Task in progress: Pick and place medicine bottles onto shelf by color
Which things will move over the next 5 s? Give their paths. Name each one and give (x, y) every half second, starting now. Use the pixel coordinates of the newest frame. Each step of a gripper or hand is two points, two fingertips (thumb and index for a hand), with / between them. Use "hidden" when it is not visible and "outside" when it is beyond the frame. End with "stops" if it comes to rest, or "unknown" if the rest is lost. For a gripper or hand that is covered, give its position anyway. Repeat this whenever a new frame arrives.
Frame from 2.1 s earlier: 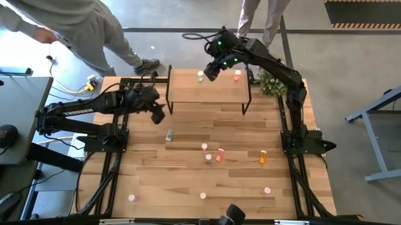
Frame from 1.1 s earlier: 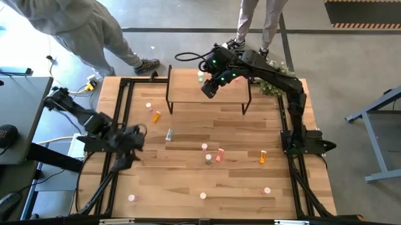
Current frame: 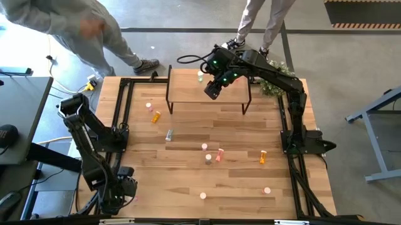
pink bottle with white cap: (133, 198) hidden hidden hidden hidden hidden (155, 176) (162, 153) (164, 129) (169, 101) (176, 78)
hand on the left: (102, 22)/(104, 27) (82, 41)/(81, 47) (63, 39)/(67, 45) (75, 42)/(79, 48) (84, 45)/(87, 51) (99, 43)/(99, 49) outside outside (101, 31)/(101, 36) outside outside
hand on the right: outside outside (129, 26)/(143, 31) outside outside (109, 13)/(113, 18) outside (119, 3)/(122, 8) (105, 13)/(109, 20) outside outside
robot's left gripper: (130, 192)/(126, 201) (132, 194)/(129, 204) (134, 193)/(131, 203) (135, 193)/(133, 202) (134, 195)/(132, 201) (137, 194)/(136, 199) (153, 179)/(152, 185) (164, 150)/(163, 154) (163, 128)/(162, 132) (168, 97)/(168, 102) (178, 72)/(179, 77)
robot's right gripper: (209, 90)/(213, 84) (208, 89)/(213, 84) (208, 89)/(213, 83) (208, 89)/(213, 83) (208, 89)/(213, 83) (208, 89)/(213, 83) (212, 83)/(217, 76) (215, 81)/(220, 75) (216, 77)/(222, 72) stops

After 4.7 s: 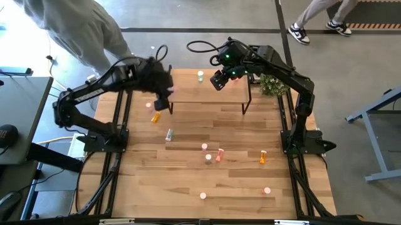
pink bottle with white cap: (171, 89) (179, 71) hidden hidden hidden hidden hidden hidden hidden hidden hidden
hand on the left: outside outside (118, 24)/(119, 32) (110, 31)/(110, 38) (102, 38)/(101, 45) (93, 46)/(91, 51) (94, 46)/(92, 52) (94, 47)/(92, 52) (91, 47)/(88, 53) (97, 43)/(94, 49) (102, 34)/(100, 40)
hand on the right: outside outside (105, 12)/(109, 18) (102, 17)/(107, 22) (99, 22)/(104, 26) (96, 27)/(102, 31) (98, 26)/(103, 30) (99, 25)/(105, 29) (100, 24)/(106, 29) (104, 21)/(110, 26) (117, 14)/(122, 18)
robot's left gripper: (172, 86)/(173, 91) (178, 69)/(179, 74) (180, 75)/(181, 79) (178, 74)/(180, 78) (179, 76)/(181, 80) (178, 75)/(180, 79) (178, 76)/(180, 80) (178, 76)/(180, 80) (179, 75)/(181, 80) (179, 72)/(181, 79) (180, 69)/(182, 75)

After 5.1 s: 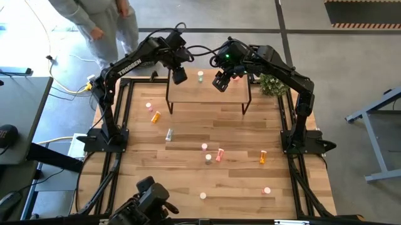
hand on the left: (103, 32)/(101, 38) (114, 22)/(112, 28) (125, 13)/(123, 19) (125, 13)/(124, 18) (127, 14)/(126, 20) stops
hand on the right: (120, 12)/(125, 17) (127, 6)/(131, 10) (133, 1)/(136, 3) (133, 1)/(136, 3) (135, 1)/(138, 4) stops
robot's left gripper: (180, 66)/(183, 73) (170, 69)/(173, 75) (172, 79)/(175, 85) (173, 75)/(177, 81) (174, 72)/(178, 78) (174, 70)/(177, 77) (174, 69)/(177, 76) (173, 69)/(177, 76) (171, 88)/(175, 95) (165, 93)/(168, 101) (164, 93)/(167, 100)
robot's right gripper: (216, 76)/(222, 69) (216, 76)/(222, 69) (217, 76)/(222, 69) (217, 76)/(223, 68) (217, 76)/(223, 68) (217, 76)/(223, 68) (217, 76)/(223, 68) (227, 79)/(232, 72) (225, 93)/(230, 86) (237, 112)/(245, 106) (252, 132)/(260, 130)

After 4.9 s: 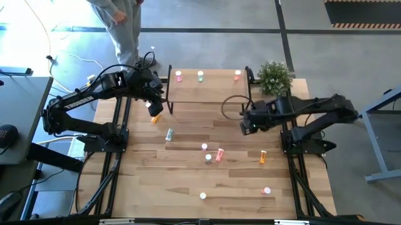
orange bottle with white cap: (263, 157) (263, 157) (263, 157) (263, 157) (263, 157) (262, 157) (261, 157) (259, 157) (245, 150) (232, 134) (230, 109)
hand on the left: (127, 16)/(125, 22) (126, 16)/(124, 22) (126, 16)/(124, 21) (125, 15)/(124, 21) (127, 15)/(125, 21) (138, 18)/(136, 24) (164, 24)/(161, 29) (189, 29)/(186, 35) (222, 32)/(219, 37) (264, 39)/(261, 46) (314, 62)/(308, 68)
hand on the right: (137, 3)/(140, 6) outside outside outside outside outside outside outside (244, 2)/(246, 7) (277, 11)/(276, 18) (326, 33)/(323, 40)
robot's right gripper: (250, 128)/(258, 126) (256, 143)/(264, 143) (258, 151)/(267, 152) (259, 154)/(268, 155) (260, 154)/(268, 156) (260, 155)/(266, 156) (260, 156)/(264, 156) (257, 156)/(261, 157) (240, 149)/(243, 149) (229, 131)/(231, 130) (227, 107)/(229, 105)

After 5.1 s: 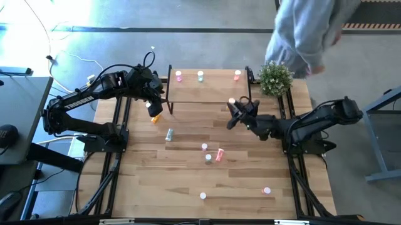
orange bottle with white cap: (231, 104) (225, 97) (219, 91) (217, 92) (218, 91) (218, 91) (218, 91) hidden (218, 91) stops
hand on the left: (324, 67)/(318, 73) (359, 113)/(358, 123) (393, 159)/(399, 172) outside outside outside outside outside outside outside outside
robot's left gripper: (165, 93)/(167, 101) (164, 93)/(167, 101) (164, 93)/(167, 100) (164, 93)/(167, 100) (164, 93)/(167, 100) (164, 93)/(167, 101) (164, 93)/(167, 100) (164, 92)/(167, 100) (165, 86)/(168, 94) (166, 72)/(170, 79) (164, 70)/(169, 76)
robot's right gripper: (227, 102)/(231, 100) (223, 83)/(226, 80) (215, 89)/(218, 87) (214, 91)/(217, 89) (215, 90)/(220, 88) (214, 90)/(221, 86) (213, 83)/(221, 79) (212, 79)/(217, 73) (219, 86)/(222, 79) (219, 88)/(221, 81) (218, 91)/(220, 84)

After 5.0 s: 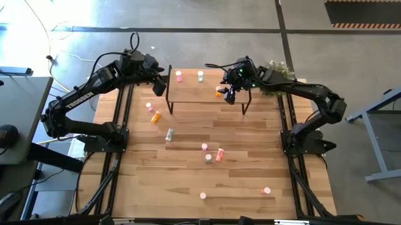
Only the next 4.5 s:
orange bottle with white cap: (218, 91) (218, 91) (218, 91) (219, 87) (220, 79) (220, 74) (220, 76) stops
robot's right gripper: (218, 91)/(220, 84) (217, 91)/(220, 84) (216, 93)/(218, 86) (216, 91)/(218, 87) (216, 86)/(218, 82) (219, 72)/(221, 68) (216, 78)/(217, 75) stops

